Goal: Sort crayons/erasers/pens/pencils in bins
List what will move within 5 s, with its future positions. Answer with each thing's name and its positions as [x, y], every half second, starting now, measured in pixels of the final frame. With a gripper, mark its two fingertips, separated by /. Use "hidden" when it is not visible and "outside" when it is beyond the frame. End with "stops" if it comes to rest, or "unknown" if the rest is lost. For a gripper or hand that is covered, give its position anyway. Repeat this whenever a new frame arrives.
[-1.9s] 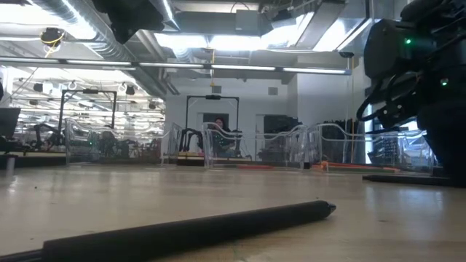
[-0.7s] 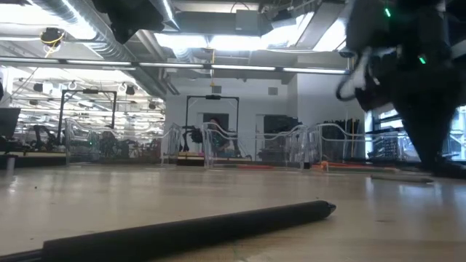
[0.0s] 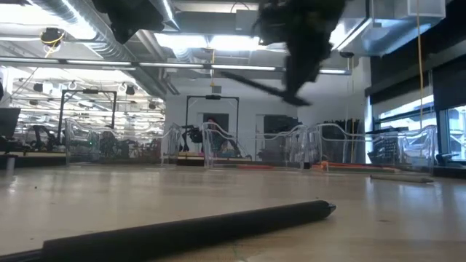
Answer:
black pen: [265, 89] [205, 117] [185, 87] [182, 86] [180, 85] [180, 85] [179, 85] [179, 86] [178, 90] [150, 96] [133, 110]
robot's left gripper: [162, 26]/[161, 20] [151, 26]/[150, 20] [148, 52]/[147, 47] [144, 58]/[142, 55] [145, 67]/[143, 64] [149, 67]/[147, 64] [151, 66]/[149, 64] [149, 72]/[149, 71] [147, 73]/[147, 73] [139, 72]/[139, 72] [114, 98]/[115, 98]
robot's right gripper: [291, 96]/[291, 98] [228, 123]/[228, 125] [208, 98]/[208, 100] [206, 97]/[206, 99] [204, 96]/[204, 98] [204, 96]/[204, 98] [204, 96]/[204, 98] [203, 96]/[203, 97] [215, 99]/[214, 103] [237, 89]/[236, 95] [224, 76]/[223, 84]

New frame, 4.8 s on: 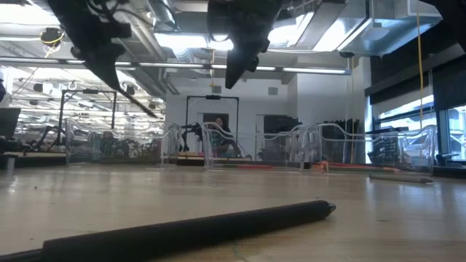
black pen: [134, 100] [130, 125] [127, 150] [125, 160] stops
gray crayon: [401, 178] [401, 178] [401, 178] [401, 178] [401, 178] [401, 178] [401, 178] [401, 178] [401, 178] [374, 161] [321, 128]
robot's left gripper: [118, 89]/[118, 89] [114, 115]/[114, 115] [117, 126]/[118, 126] [115, 125]/[119, 127] [131, 96]/[135, 94] [166, 31]/[166, 22] [171, 18]/[170, 9] stops
robot's right gripper: [229, 79]/[228, 86] [218, 74]/[218, 81] [176, 47]/[182, 55] [181, 52]/[186, 59] [272, 82]/[276, 86] [350, 134]/[357, 135] [376, 168]/[382, 168] [381, 182]/[387, 181] [380, 180]/[383, 180] [379, 179]/[381, 179] [292, 109]/[293, 110]

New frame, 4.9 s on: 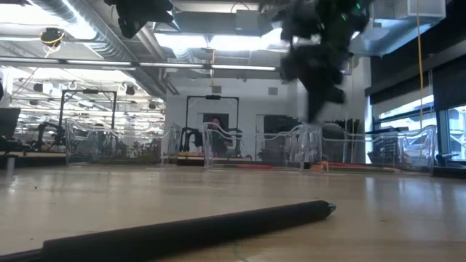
gray crayon: [324, 125] [307, 138] [290, 151] [272, 164] stops
robot's left gripper: [171, 18]/[171, 9] [173, 21]/[172, 12] [175, 30]/[176, 25] [175, 31]/[176, 25] [169, 19]/[169, 12] [155, 20]/[152, 10] outside outside [118, 63]/[111, 35] [118, 142]/[110, 130] [132, 150]/[127, 141]
robot's right gripper: [313, 127]/[314, 128] [257, 94]/[258, 95] [261, 127]/[262, 127] [259, 128]/[263, 128] [274, 77]/[270, 80] [296, 1]/[286, 11] outside outside outside outside outside

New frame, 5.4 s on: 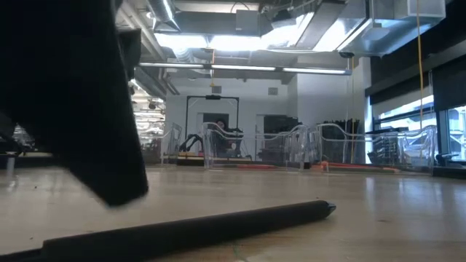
black pen: [169, 236] [170, 234] [175, 234] [195, 188] [240, 142] [239, 109] [177, 37] [162, 52] [135, 95] [137, 127] [135, 155]
robot's left gripper: [131, 167]/[127, 161] [118, 231]/[115, 241] [107, 244]/[106, 248] [121, 185]/[121, 185] [198, 115]/[198, 115] [207, 76]/[207, 76] [157, 26]/[157, 26] [148, 43]/[148, 43] [127, 83]/[127, 83] [125, 121]/[125, 121] [131, 125]/[133, 126]

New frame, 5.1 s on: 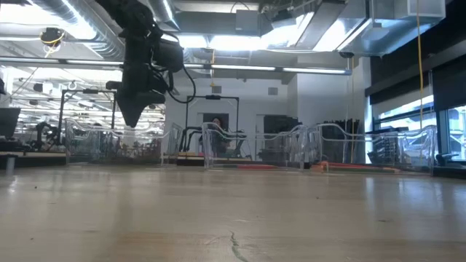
robot's left gripper: [130, 125]/[133, 127] [146, 110]/[146, 110] [157, 57]/[157, 57] [157, 49]/[157, 49] [134, 47]/[134, 47] [124, 57]/[124, 57] [124, 63]/[124, 63] stops
robot's right gripper: outside outside outside outside outside outside outside [386, 53]/[385, 54] stops

